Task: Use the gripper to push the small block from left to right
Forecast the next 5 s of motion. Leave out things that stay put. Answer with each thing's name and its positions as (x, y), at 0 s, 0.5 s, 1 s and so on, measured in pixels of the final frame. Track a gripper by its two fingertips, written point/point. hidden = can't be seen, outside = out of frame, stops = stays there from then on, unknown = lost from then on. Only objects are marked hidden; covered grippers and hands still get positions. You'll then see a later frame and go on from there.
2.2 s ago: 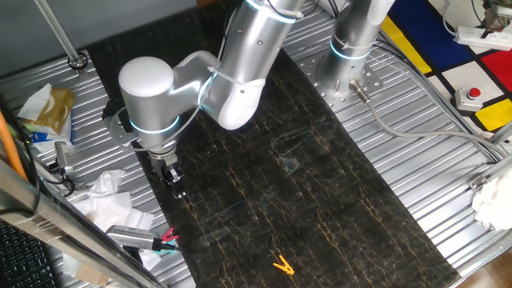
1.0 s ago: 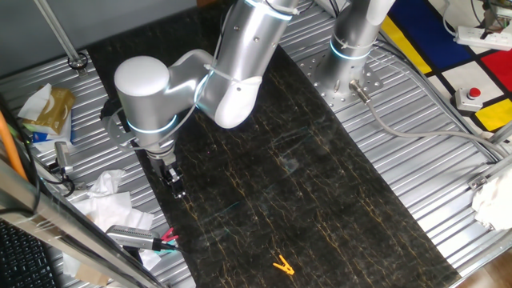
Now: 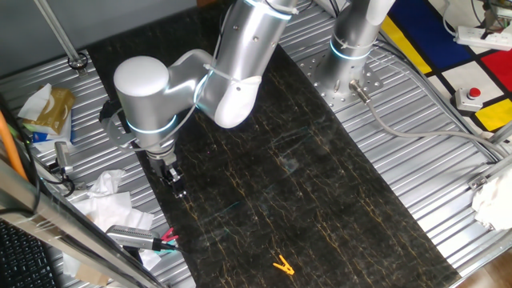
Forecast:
small wooden block: (174, 178) (174, 178) (174, 178) (174, 178) (177, 178) (178, 180) (180, 185) (182, 185) (186, 186) (190, 193) (192, 199)
gripper: (178, 195)/(162, 176) (178, 194)/(162, 175) (179, 192)/(165, 174) (181, 194)/(167, 176) (182, 196)/(169, 178) (184, 198)/(171, 179) (186, 204)/(173, 185) (188, 204)/(176, 184) (191, 206)/(180, 186) (196, 212)/(184, 192) (198, 220)/(188, 198)

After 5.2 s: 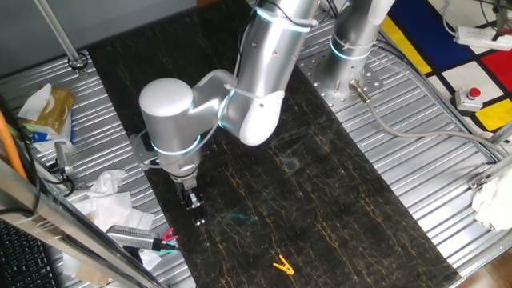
small wooden block: (193, 201) (196, 208) (198, 215) (201, 222) (204, 230) (208, 236) (210, 240) stops
gripper: (198, 221)/(188, 199) (201, 227)/(191, 205) (203, 234)/(194, 210) (205, 241)/(197, 217) (208, 248)/(200, 224) (212, 258)/(205, 233) (215, 262)/(207, 237) (215, 262)/(207, 237) (216, 263)/(206, 237) (213, 253)/(201, 228) (205, 232)/(193, 208)

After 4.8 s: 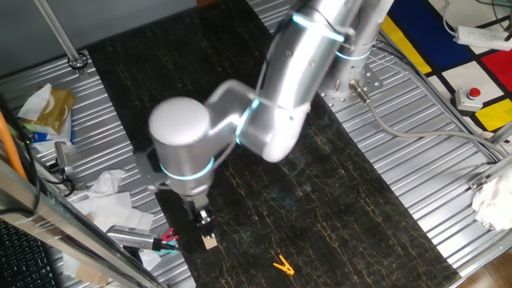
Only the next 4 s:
gripper: (207, 234)/(194, 210) (197, 223)/(185, 199) (185, 224)/(172, 200) (184, 219)/(173, 197) (186, 211)/(178, 194) (191, 208)/(181, 191) (194, 207)/(185, 190) (198, 204)/(188, 187) (204, 201)/(194, 185)

